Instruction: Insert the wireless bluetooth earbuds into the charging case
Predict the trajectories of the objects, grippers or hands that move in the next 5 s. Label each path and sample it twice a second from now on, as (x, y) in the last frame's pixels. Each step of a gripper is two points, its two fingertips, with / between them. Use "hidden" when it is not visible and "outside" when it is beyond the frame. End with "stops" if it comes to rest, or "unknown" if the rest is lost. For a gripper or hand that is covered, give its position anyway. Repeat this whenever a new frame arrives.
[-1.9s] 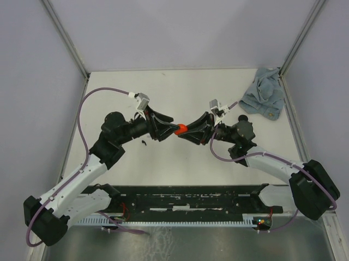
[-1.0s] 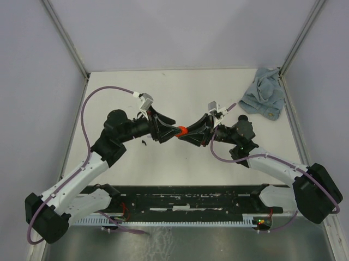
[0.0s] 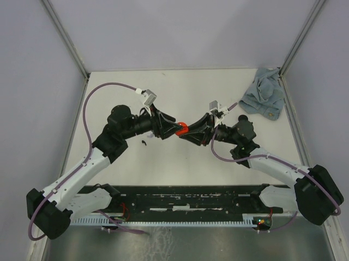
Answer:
orange charging case: (182, 129) (182, 129) (187, 135) (195, 136) (198, 134) stops
robot's left gripper: (175, 119)/(182, 126) (173, 118)/(181, 124) (166, 118)/(177, 121) (161, 119)/(172, 119) (161, 114)/(171, 114) (164, 117)/(174, 118) (166, 123)/(174, 123) (161, 123)/(170, 124) (157, 117)/(164, 118) (158, 121)/(162, 122) (159, 121)/(161, 121)
robot's right gripper: (180, 135)/(180, 131) (180, 135)/(180, 131) (186, 140)/(188, 137) (194, 141)/(197, 138) (196, 139)/(199, 136) stops

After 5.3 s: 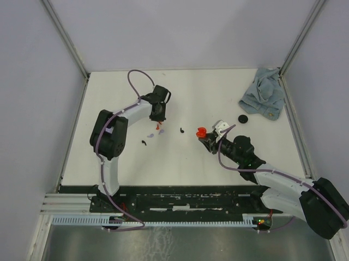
robot's left gripper: (159, 120)/(161, 121) (166, 114)/(168, 114) (174, 114)/(177, 115) (183, 117)/(186, 118) (189, 124)/(191, 125) (193, 125)/(195, 126) (193, 124)/(195, 126) (194, 127)/(196, 129) (195, 131)/(199, 136) (187, 124)/(197, 134) (183, 121)/(197, 130)
robot's right gripper: (200, 137)/(203, 134) (199, 132)/(202, 129) (197, 132)/(201, 129) (194, 134)/(197, 131) stops

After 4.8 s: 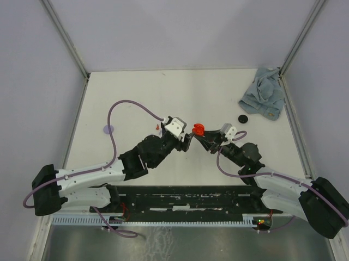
robot's left gripper: (181, 122)/(195, 131) (181, 122)/(195, 130) (172, 117)/(186, 123) (150, 120)/(163, 121) (150, 123)/(159, 124) (155, 126)/(159, 126) (156, 127)/(158, 127) (167, 128)/(169, 129) (173, 143)/(175, 144) (170, 142)/(175, 145) (164, 141)/(171, 145)

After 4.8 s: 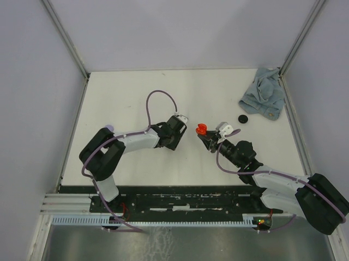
robot's left gripper: (168, 142)/(174, 145) (162, 141)/(169, 145) (159, 140)/(168, 143) (161, 138)/(170, 141) (160, 141)/(169, 144) (161, 142)/(169, 145) (162, 142)/(168, 143) (164, 142)/(169, 143) (167, 143)/(172, 144) (165, 143)/(170, 144) (169, 144)/(173, 144)

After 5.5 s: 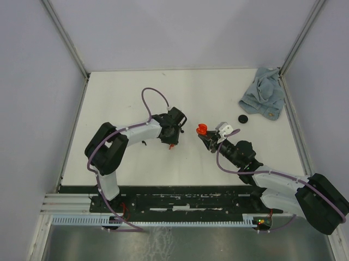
robot's left gripper: (170, 143)/(175, 144) (170, 144)/(174, 145) (170, 145)/(174, 146) (171, 145)/(173, 146) (171, 138)/(174, 138) (183, 126)/(185, 127) (195, 121)/(198, 122) (201, 126)/(203, 127) (202, 127)/(204, 128) (202, 128)/(204, 129) (200, 129)/(204, 131)

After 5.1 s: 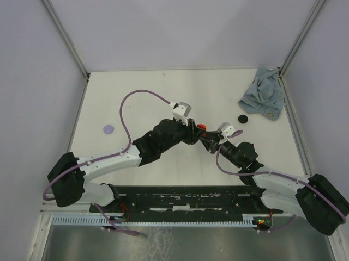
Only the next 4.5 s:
orange charging case: (201, 130) (199, 131) (197, 134) (194, 137) (193, 140) (201, 141) (219, 142) (227, 143) (230, 145) (230, 145)
robot's left gripper: (199, 128)/(204, 130) (184, 121)/(195, 126) (187, 130)/(194, 136) (192, 133)/(197, 138) (191, 132)/(194, 139) (157, 120)/(170, 124) (125, 121)/(142, 121) (120, 122)/(137, 120) stops
robot's right gripper: (198, 134)/(201, 131) (196, 136)/(199, 133) (189, 139)/(191, 135) (187, 141)/(189, 136) (188, 145)/(190, 141) (200, 144)/(203, 142) (217, 144)/(221, 144) (229, 147)/(233, 148) (230, 138)/(242, 141) (236, 121)/(251, 125)

